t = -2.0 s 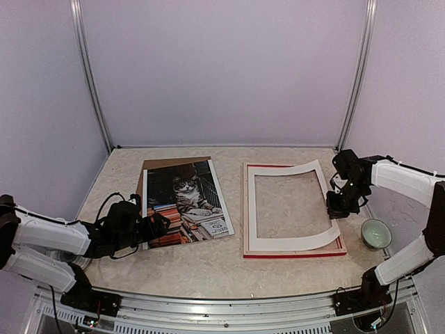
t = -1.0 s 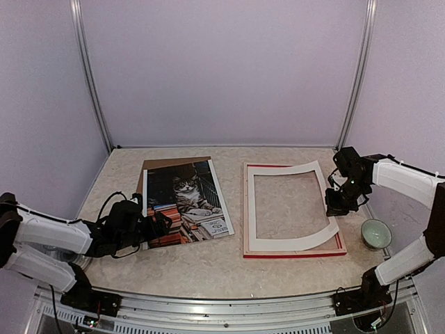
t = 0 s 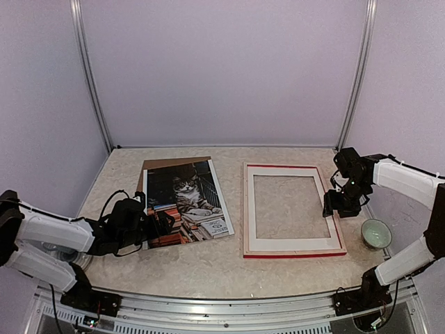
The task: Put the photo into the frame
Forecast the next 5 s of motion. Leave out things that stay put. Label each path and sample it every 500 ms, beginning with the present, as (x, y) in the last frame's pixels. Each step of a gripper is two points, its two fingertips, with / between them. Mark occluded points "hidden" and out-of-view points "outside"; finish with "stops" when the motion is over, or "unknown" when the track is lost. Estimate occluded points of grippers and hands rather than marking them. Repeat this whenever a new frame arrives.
robot's left gripper: (152, 227)/(174, 219) (152, 227)/(174, 219) (150, 224)/(171, 216) (149, 224)/(171, 216) (158, 215)/(180, 207) (156, 217)/(177, 207) (152, 215)/(173, 205) (147, 205)/(168, 193) (140, 222)/(159, 210) (140, 235)/(159, 221) (139, 244)/(158, 229)
robot's right gripper: (324, 215)/(341, 216) (325, 215)/(343, 216) (326, 204)/(337, 205) (332, 202)/(338, 203) (328, 202)/(336, 203) (325, 201)/(333, 203) (321, 199)/(329, 201) (318, 192)/(331, 194) (301, 181)/(319, 182) (288, 182)/(309, 182) (283, 184)/(306, 183)

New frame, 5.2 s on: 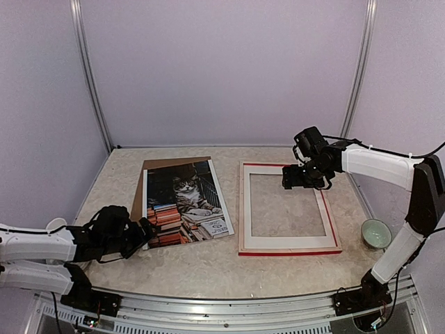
cat photo: (184, 203) (184, 202) (184, 202) (185, 202) (185, 201) (186, 201) (186, 200) (185, 201) (183, 200) (169, 194) (155, 188)
robot's left gripper: (140, 244)/(158, 229) (143, 243)/(160, 228) (143, 243)/(158, 227) (146, 241)/(159, 227) (148, 239)/(156, 228) (148, 237)/(155, 228) (150, 234)/(153, 230) (151, 233)/(152, 233) (150, 228)/(150, 228) (143, 209)/(143, 209) (135, 197)/(136, 197)
robot's right gripper: (283, 184)/(306, 183) (283, 184)/(306, 183) (283, 183)/(306, 182) (284, 182)/(306, 182) (282, 183)/(305, 182) (279, 186)/(302, 184) (270, 191)/(296, 186) (268, 189)/(294, 184) (266, 189)/(292, 184) (262, 188)/(289, 183) (260, 187)/(286, 183)

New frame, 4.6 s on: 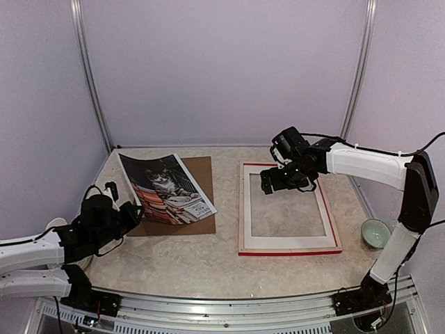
cat photo: (167, 193) (153, 187) (145, 183) (145, 178) (153, 174) (171, 174) (188, 179) (197, 183) (186, 195) (156, 219) (152, 219)
robot's left gripper: (142, 208)/(143, 208) (135, 196)/(135, 196) (131, 183)/(131, 183) (139, 164)/(139, 164) (164, 167)/(165, 167) (197, 177)/(198, 177) (206, 167)/(208, 167) (215, 168)/(216, 168) (229, 191)/(237, 195) (229, 203)/(238, 207) (153, 194)/(173, 189)
robot's right gripper: (262, 188)/(288, 183) (259, 187)/(285, 184) (259, 188)/(285, 185) (251, 186)/(276, 185) (223, 176)/(245, 179) (215, 176)/(235, 183) (198, 180)/(216, 188) (190, 201)/(208, 209) (211, 192)/(228, 202) (211, 201)/(227, 212) (202, 211)/(220, 221)

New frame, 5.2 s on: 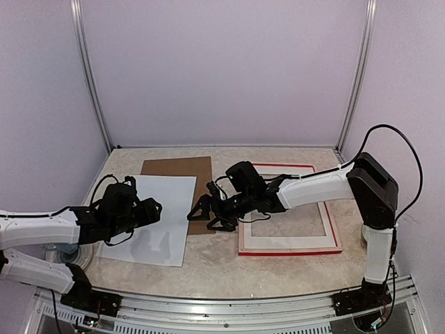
cat photo: (151, 219) (151, 219) (151, 219) (151, 219) (149, 219) (148, 219) (147, 219) (147, 219) (161, 215) (187, 210) (217, 209)
robot's left gripper: (142, 212)/(161, 206) (139, 221)/(151, 215) (145, 229)/(153, 224) (147, 233)/(154, 228) (148, 234)/(155, 230) (149, 235)/(155, 230) (150, 235)/(156, 230) (149, 235)/(157, 229) (148, 228)/(159, 220) (148, 229)/(159, 221) (149, 231)/(160, 224)
robot's right gripper: (189, 217)/(208, 227) (178, 229)/(199, 241) (172, 224)/(192, 239) (169, 223)/(189, 240) (166, 221)/(185, 239) (164, 218)/(179, 237) (168, 227)/(176, 238) (174, 236)/(174, 236) (187, 226)/(187, 226) (215, 212)/(215, 212) (261, 209)/(261, 209)

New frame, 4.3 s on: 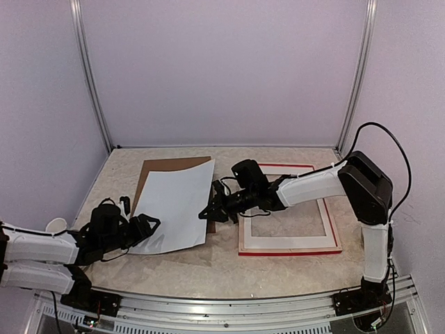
cat photo: (175, 210) (205, 209) (235, 208) (265, 207) (277, 205) (282, 204) stops
robot's right gripper: (201, 216)/(201, 216) (240, 209)/(240, 209) (284, 209)/(284, 209) (306, 216)/(306, 216) (317, 215)/(317, 215) (323, 213)/(323, 213) (321, 212)/(321, 212) (318, 212)/(325, 212) (316, 212)/(330, 212) (315, 212)/(335, 211) (308, 193)/(335, 192)

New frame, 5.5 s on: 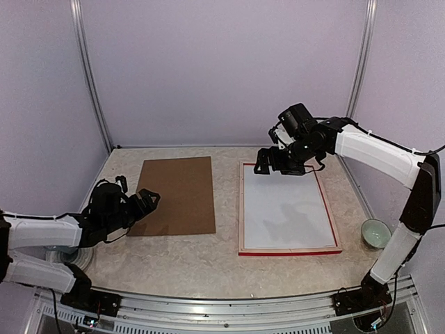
brown backing board: (175, 196) (175, 196) (175, 196) (175, 196) (175, 196) (172, 197) (169, 197) (166, 198) stops
robot's left gripper: (141, 209)/(158, 196) (133, 210)/(150, 195) (131, 216)/(149, 200) (134, 216)/(151, 201) (139, 216)/(154, 201) (145, 215)/(159, 201) (149, 215)/(163, 201) (141, 205)/(159, 191) (120, 201)/(141, 188) (114, 205)/(134, 192) (119, 208)/(138, 196)
robot's right gripper: (255, 171)/(281, 173) (213, 185)/(238, 186) (201, 194)/(227, 196) (200, 203)/(225, 206) (192, 201)/(216, 206) (187, 200)/(210, 207) (188, 197)/(206, 208) (188, 199)/(206, 210) (187, 200)/(207, 210) (185, 201)/(204, 210) (183, 203)/(204, 211)

